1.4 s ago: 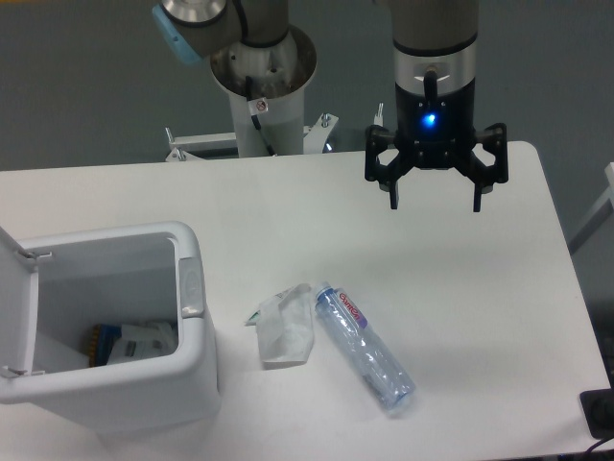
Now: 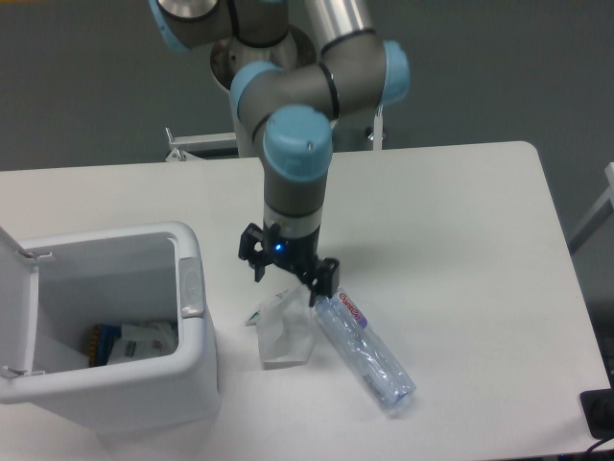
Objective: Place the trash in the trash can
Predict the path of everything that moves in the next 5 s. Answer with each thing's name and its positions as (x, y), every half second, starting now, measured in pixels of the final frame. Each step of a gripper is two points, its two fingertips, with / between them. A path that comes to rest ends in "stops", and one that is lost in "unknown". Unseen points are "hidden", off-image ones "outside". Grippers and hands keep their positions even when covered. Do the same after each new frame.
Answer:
crumpled white wrapper: (284, 327) (284, 327) (303, 351) (321, 375) (303, 381) (239, 366) (175, 351) (139, 343) stops
gripper: (312, 298)/(262, 276) (291, 330)/(248, 303) (271, 325)/(271, 325) (284, 344)/(284, 344) (325, 342)/(325, 342) (136, 257)/(136, 257) (119, 260)/(35, 223) (316, 324)/(243, 312) (393, 363)/(335, 373) (411, 370)/(358, 381) (404, 370)/(354, 380)

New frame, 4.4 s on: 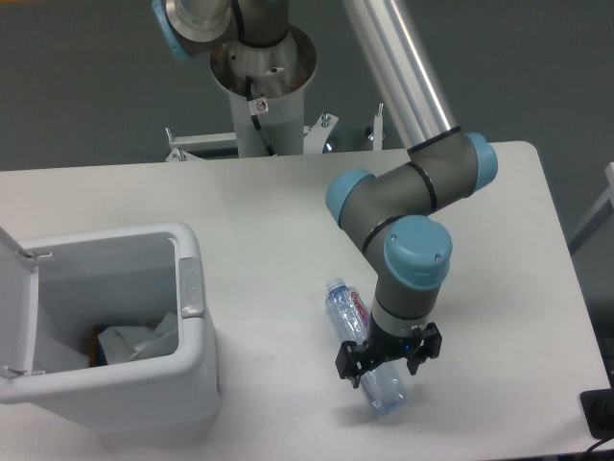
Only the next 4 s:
clear plastic bottle: (366, 352) (369, 352) (372, 352) (374, 352) (378, 352) (386, 378) (340, 370) (161, 319) (116, 316)
gripper: (407, 370)/(355, 381) (406, 369)/(356, 380) (394, 371)/(359, 378) (396, 370)/(361, 377) (398, 371)/(365, 378) (414, 379)/(378, 386) (381, 396)/(330, 392) (199, 338)/(138, 313) (102, 335)/(18, 286)

